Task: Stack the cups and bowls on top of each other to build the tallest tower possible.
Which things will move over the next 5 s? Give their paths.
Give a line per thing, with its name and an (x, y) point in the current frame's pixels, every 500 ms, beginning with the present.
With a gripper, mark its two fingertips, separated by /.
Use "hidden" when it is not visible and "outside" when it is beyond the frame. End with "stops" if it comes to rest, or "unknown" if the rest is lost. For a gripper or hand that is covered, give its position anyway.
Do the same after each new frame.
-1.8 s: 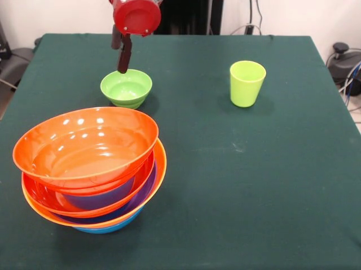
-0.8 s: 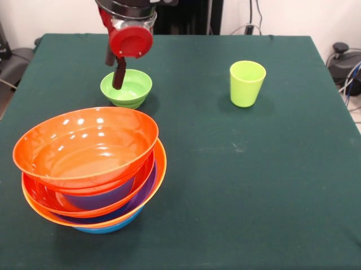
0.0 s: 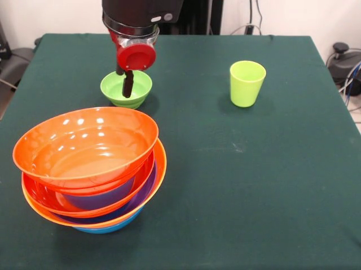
small green bowl: (126, 89) (126, 89) (126, 89) (126, 89) (126, 89) (126, 89) (126, 89) (126, 90) (124, 90) (122, 91) (132, 71)
gripper: (124, 94)/(119, 77) (126, 85)/(121, 68) (117, 94)/(113, 78) (115, 108)/(112, 94) (123, 108)/(118, 94) (127, 108)/(123, 94) (127, 115)/(123, 101) (129, 114)/(127, 110) (127, 110)/(126, 109) (127, 107)/(127, 107) (141, 91)/(141, 91)

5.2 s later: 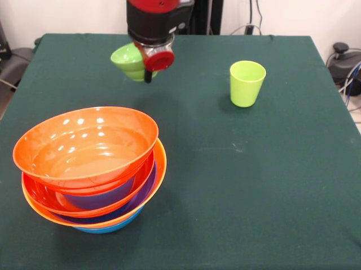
small green bowl: (137, 61) (127, 51) (122, 46) (135, 47) (152, 53) (152, 72) (149, 85) (153, 86) (163, 108) (173, 116) (165, 112)
gripper: (146, 79)/(146, 79) (138, 70)/(138, 70) (136, 66)/(136, 66) (146, 67)/(146, 67) (167, 74)/(167, 74) (166, 92)/(166, 92) (163, 104)/(163, 104) (165, 104)/(165, 104) (175, 109)/(168, 97) (179, 109)/(170, 94) (189, 90)/(180, 75)

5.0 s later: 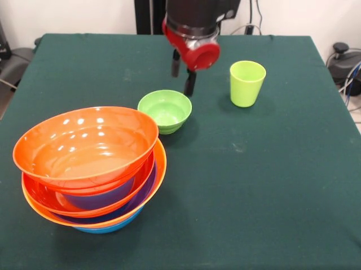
gripper: (188, 91)/(178, 76) (233, 74)/(221, 61) (258, 70)/(247, 56) (257, 68)/(248, 54) (250, 76)/(241, 63) (240, 95)/(233, 82) (236, 104)/(230, 90) (253, 94)/(245, 80) (277, 66)/(269, 53) (280, 62)/(272, 48) (270, 67)/(263, 53)

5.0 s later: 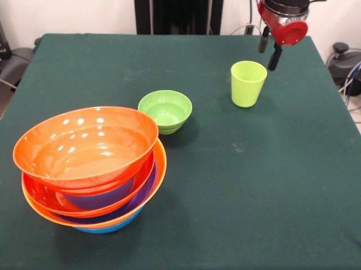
lime green cup: (248, 84) (248, 84) (248, 84) (248, 84) (248, 82) (247, 80) (245, 66) (237, 46) (203, 48) (164, 61) (156, 78)
gripper: (270, 67)/(263, 54) (260, 80)/(254, 67) (252, 90)/(246, 77) (251, 93)/(246, 80) (251, 89)/(251, 88) (250, 89)/(250, 89) (249, 77)/(249, 77) (243, 52)/(243, 52) (214, 53)/(214, 53) (163, 67)/(163, 67) (159, 86)/(159, 86)

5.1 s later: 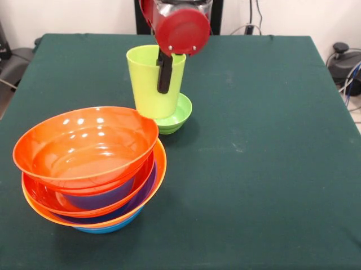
lime green cup: (156, 81) (155, 97) (149, 95) (161, 35) (138, 9) (108, 17) (102, 52) (111, 100) (101, 126) (85, 125) (78, 127)
gripper: (160, 89)/(160, 89) (159, 108)/(159, 108) (155, 104)/(155, 104) (170, 36)/(170, 36) (141, 9)/(141, 9) (108, 15)/(108, 15) (105, 61)/(105, 61) (118, 115)/(118, 115) (107, 140)/(107, 140) (88, 138)/(88, 138) (80, 139)/(80, 139)

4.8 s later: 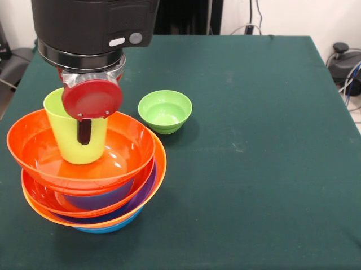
lime green cup: (77, 124) (78, 132) (77, 136) stops
gripper: (81, 138)/(81, 138) (80, 145)/(80, 145) (80, 149)/(80, 149) (79, 150)/(79, 150) (82, 164)/(74, 141) (83, 163)/(74, 140) (80, 134)/(71, 111) (76, 85)/(66, 62) (116, 59)/(103, 39) (156, 66)/(142, 48) (157, 80)/(146, 63)

